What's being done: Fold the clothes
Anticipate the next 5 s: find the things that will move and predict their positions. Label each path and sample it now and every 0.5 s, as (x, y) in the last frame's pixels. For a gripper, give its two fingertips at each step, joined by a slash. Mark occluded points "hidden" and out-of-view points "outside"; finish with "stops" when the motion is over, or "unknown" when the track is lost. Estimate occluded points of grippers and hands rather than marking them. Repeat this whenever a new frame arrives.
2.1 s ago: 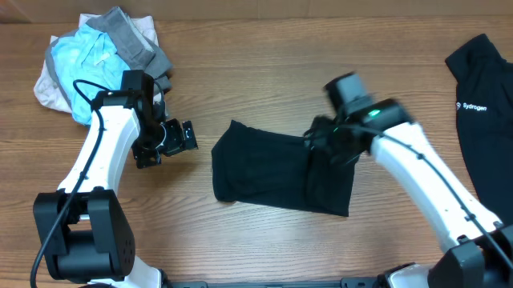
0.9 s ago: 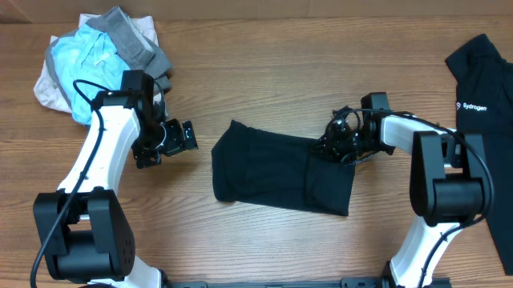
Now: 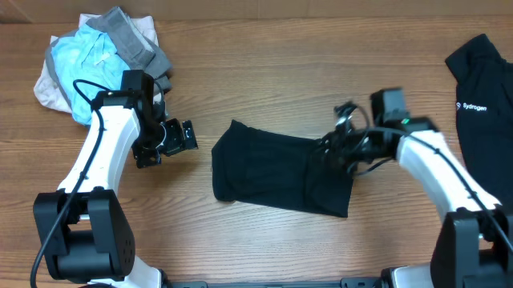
robot's left gripper: (161, 162)/(196, 147) (161, 162)/(196, 147) (161, 162)/(196, 147) (161, 162)/(196, 147) (161, 162)/(196, 147) (161, 162)/(196, 147) (161, 162)/(196, 147) (163, 160)/(197, 145) (198, 166)/(233, 159) (193, 163)/(235, 160) (188, 160)/(226, 155)
robot's right gripper: (306, 155)/(306, 156) (303, 196)/(306, 198) (303, 181)/(306, 184) (340, 162)/(368, 184) (344, 174)/(373, 194) (336, 175)/(362, 194) (345, 181)/(373, 203) (366, 178)/(397, 202) (366, 192)/(397, 217) (368, 198)/(400, 221) (369, 198)/(400, 221)

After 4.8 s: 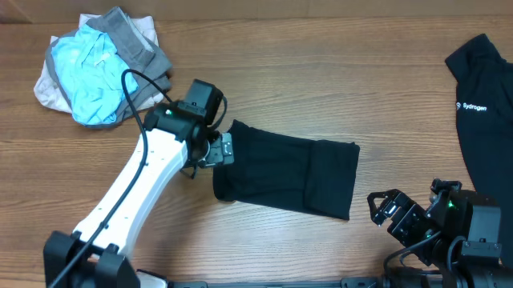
black garment with white tag: (283, 171) (283, 171) (283, 171) (283, 171) (285, 172) (292, 175) (296, 178) (259, 177) (226, 172) (232, 170) (252, 170)
robot's left gripper: (180, 164)/(221, 156) (190, 156)/(226, 152) (193, 160)/(224, 156) (206, 152)/(234, 148) (234, 161)/(258, 157) (247, 172)/(253, 170) (250, 173)/(250, 173) (212, 174)/(212, 174) (170, 167)/(171, 167) (206, 156)/(207, 156) (247, 152)/(248, 152)

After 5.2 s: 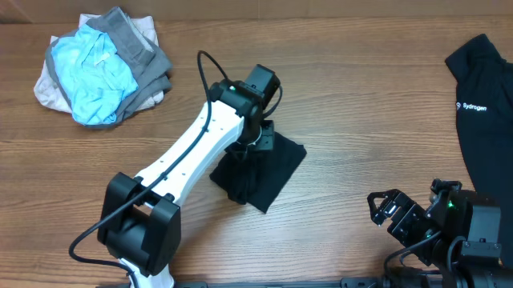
black garment with white tag: (259, 170) (267, 170) (268, 171) (268, 171) (267, 171) (274, 173) (282, 175) (279, 173) (279, 173) (280, 176) (279, 178)
robot's left gripper: (255, 150)/(256, 150) (267, 153)/(271, 153) (270, 163)/(290, 167) (278, 160)/(296, 165) (262, 128)/(287, 134) (291, 164)/(304, 168) (308, 183)/(319, 188) (267, 159)/(291, 165) (253, 180)/(275, 186) (253, 214)/(263, 216) (254, 190)/(277, 195)

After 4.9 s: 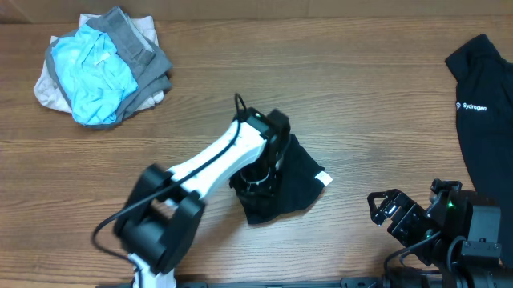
black garment with white tag: (279, 178) (278, 179) (278, 179) (277, 179) (277, 179) (278, 180) (281, 182) (294, 179) (264, 137) (225, 124) (209, 119)
robot's left gripper: (254, 202)/(266, 205) (275, 163)/(295, 167) (278, 175)/(289, 177) (258, 130)/(293, 142) (231, 131)/(261, 139) (242, 153)/(268, 160) (252, 169)/(268, 175) (270, 166)/(271, 166) (235, 137)/(236, 137) (180, 133)/(188, 126) (168, 122)/(190, 101)

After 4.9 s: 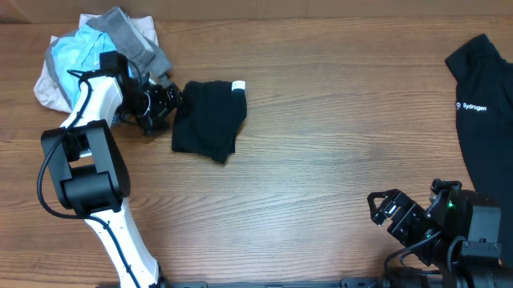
black garment with white tag: (209, 119) (209, 119) (212, 118) (210, 111) (198, 91) (163, 68) (133, 61) (117, 64) (105, 67) stops
robot's left gripper: (169, 125)/(190, 104) (178, 114)/(200, 101) (202, 111)/(204, 110) (203, 109)/(204, 109) (187, 73)/(188, 73) (158, 39)/(159, 39) (99, 47)/(101, 47) (73, 47)/(82, 43) (75, 78)/(105, 60) (36, 55)/(73, 33) (58, 51)/(58, 51)

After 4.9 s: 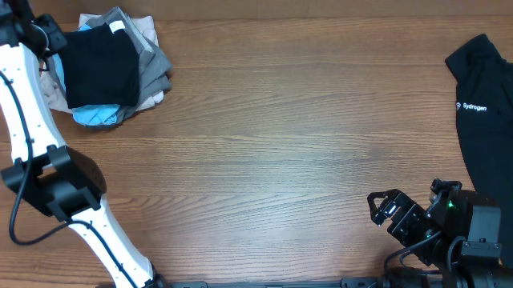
robot's left gripper: (52, 45)/(52, 45) (75, 72)/(78, 71) (46, 68)/(80, 46) (61, 82)/(97, 53) (101, 123)/(148, 113) (150, 209)/(197, 224) (144, 219)/(193, 234) (141, 221)/(191, 234) (153, 185)/(199, 205) (159, 167)/(201, 180) (144, 168)/(186, 172)

